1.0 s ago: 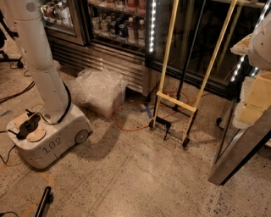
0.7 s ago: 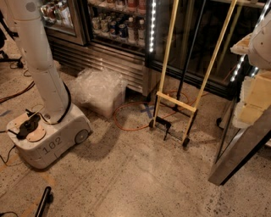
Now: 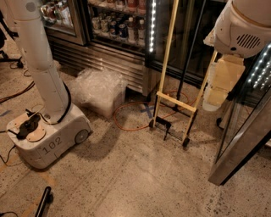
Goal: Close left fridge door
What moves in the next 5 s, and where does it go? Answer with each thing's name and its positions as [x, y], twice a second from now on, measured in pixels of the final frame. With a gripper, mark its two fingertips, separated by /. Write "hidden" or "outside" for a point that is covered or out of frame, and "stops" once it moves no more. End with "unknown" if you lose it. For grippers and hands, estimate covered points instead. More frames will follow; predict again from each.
steel-framed glass fridge door: [246, 119] [246, 119] [246, 119] [246, 119] [246, 119] [246, 119] [246, 119] [246, 119] [252, 112] [257, 103] [254, 95]
robot gripper: [205, 42]/[208, 108] [198, 52]/[203, 112] [192, 62]/[199, 118] [188, 73]/[196, 125] [184, 84]/[193, 132] [186, 75]/[190, 114] [188, 67]/[189, 103] [188, 62]/[189, 98] [185, 59]/[188, 93] [182, 56]/[188, 90] [181, 56]/[186, 89]

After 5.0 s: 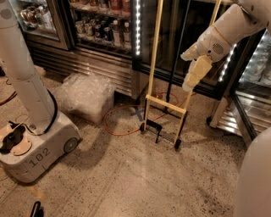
steel-framed glass fridge door: [254, 95] [241, 92] [222, 72] [221, 75] [216, 74] [209, 70] [208, 70] [208, 70] stops
robot gripper: [181, 56]/[186, 89] [181, 56]/[186, 89] [180, 57]/[185, 89] [181, 56]/[186, 89] [181, 56]/[185, 89] [181, 56]/[185, 89] [181, 56]/[185, 89] [181, 56]/[186, 89] [180, 57]/[185, 89] [181, 59]/[184, 88] [179, 66]/[181, 83]

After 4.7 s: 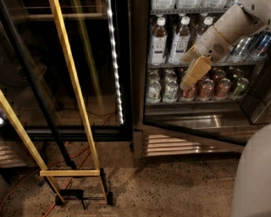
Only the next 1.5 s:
robot gripper: [181, 60]/[183, 88] [178, 69]/[180, 81] [178, 72]/[180, 78] [178, 72]/[180, 77]

